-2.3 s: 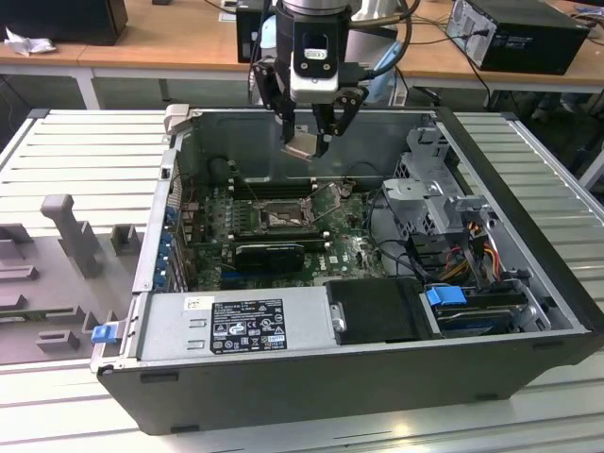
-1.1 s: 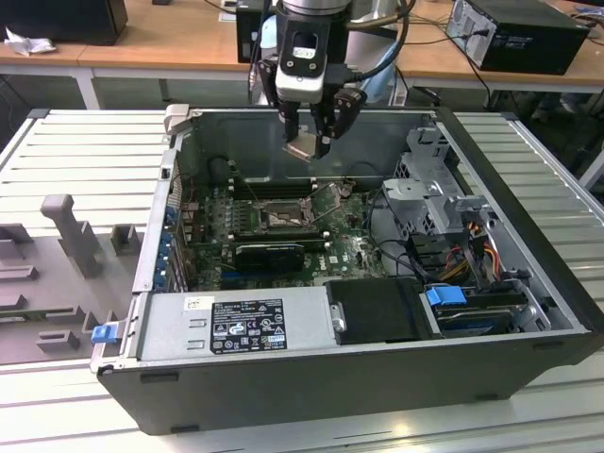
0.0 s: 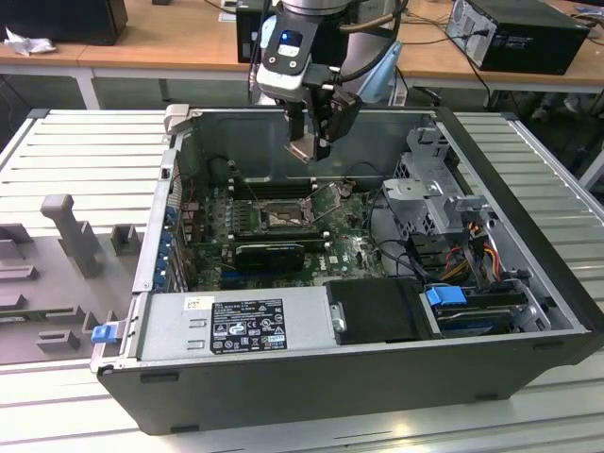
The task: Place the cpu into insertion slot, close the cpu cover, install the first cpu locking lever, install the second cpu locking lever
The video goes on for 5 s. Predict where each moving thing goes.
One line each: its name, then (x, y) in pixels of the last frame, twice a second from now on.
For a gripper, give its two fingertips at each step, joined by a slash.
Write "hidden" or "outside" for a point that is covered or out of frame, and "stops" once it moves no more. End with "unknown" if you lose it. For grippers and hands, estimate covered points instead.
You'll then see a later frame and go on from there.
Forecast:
silver CPU chip: (305, 147) (306, 147) (307, 148) (309, 149) (311, 150) (312, 154) (311, 160) (309, 166) (308, 171) (306, 177) (305, 182)
gripper: (319, 158)/(298, 142) (318, 160)/(300, 142) (318, 161)/(302, 142) (317, 162)/(305, 143) (316, 163)/(306, 143) (315, 165)/(309, 145) (313, 171)/(307, 151) (311, 178)/(306, 158) (310, 183)/(304, 163) (309, 187)/(303, 167) (306, 194)/(301, 174)

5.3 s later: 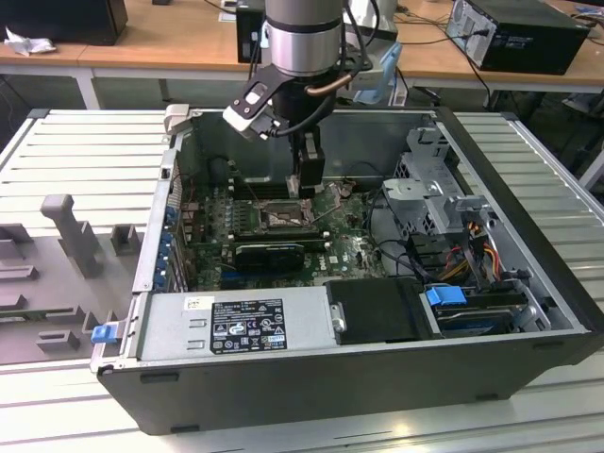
silver CPU chip: (304, 185) (301, 187) (298, 189) (295, 191) (291, 194) (288, 196) (284, 198) (282, 199) stops
gripper: (306, 197)/(301, 177) (305, 201)/(300, 181) (299, 202)/(295, 182) (293, 203)/(290, 184) (290, 204)/(287, 185) (288, 207)/(285, 188) (285, 210)/(282, 191) (283, 211)/(279, 192) stops

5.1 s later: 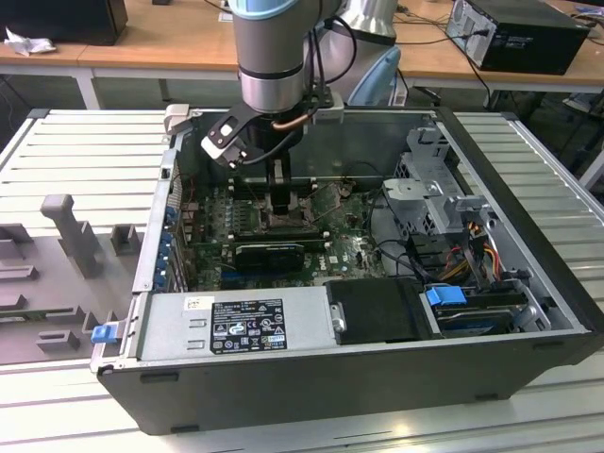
silver CPU chip: (280, 201) (281, 204) (281, 206) (281, 209) (282, 211) stops
gripper: (281, 214)/(279, 195) (280, 216)/(278, 197) (280, 218)/(278, 199) (282, 220)/(280, 201) (282, 222)/(280, 204) (282, 224)/(281, 205) (282, 224)/(281, 206) (283, 225)/(281, 207) (283, 226)/(281, 206) (283, 224)/(281, 202) (283, 221)/(281, 202)

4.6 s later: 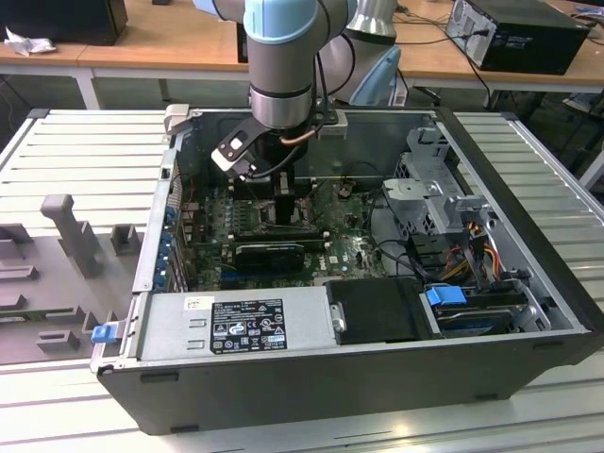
gripper: (283, 223)/(281, 201) (283, 221)/(281, 202) (282, 212)/(282, 210) (282, 210)/(282, 210) (282, 208)/(282, 208) (287, 207)/(287, 206) (288, 205)/(288, 204) (290, 202)/(290, 202) (290, 196)/(290, 196) (293, 190)/(293, 190) (296, 189)/(296, 189)

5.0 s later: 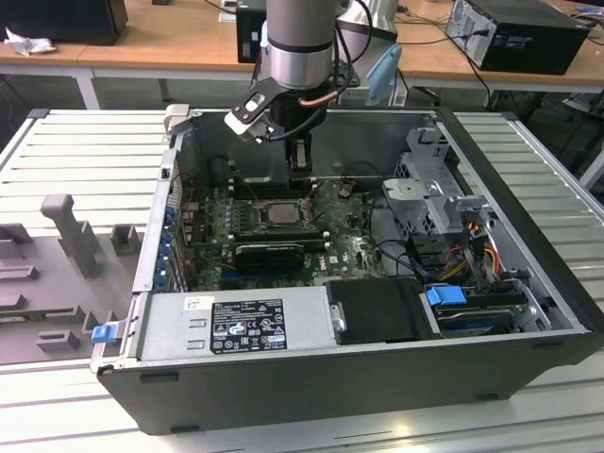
metal CPU socket cover: (323, 201) (323, 201) (323, 201) (323, 201) (323, 201) (323, 201) (322, 201) (321, 200) (317, 199) (313, 199) (311, 198)
gripper: (296, 189)/(296, 189) (301, 189)/(301, 188) (306, 187)/(306, 187) (312, 186)/(312, 186) (323, 186)/(323, 185) (334, 186)/(334, 185) (342, 187)/(342, 186) (345, 190)/(345, 189) (339, 192)/(339, 192) (335, 192)/(335, 192) (326, 192)/(325, 192)

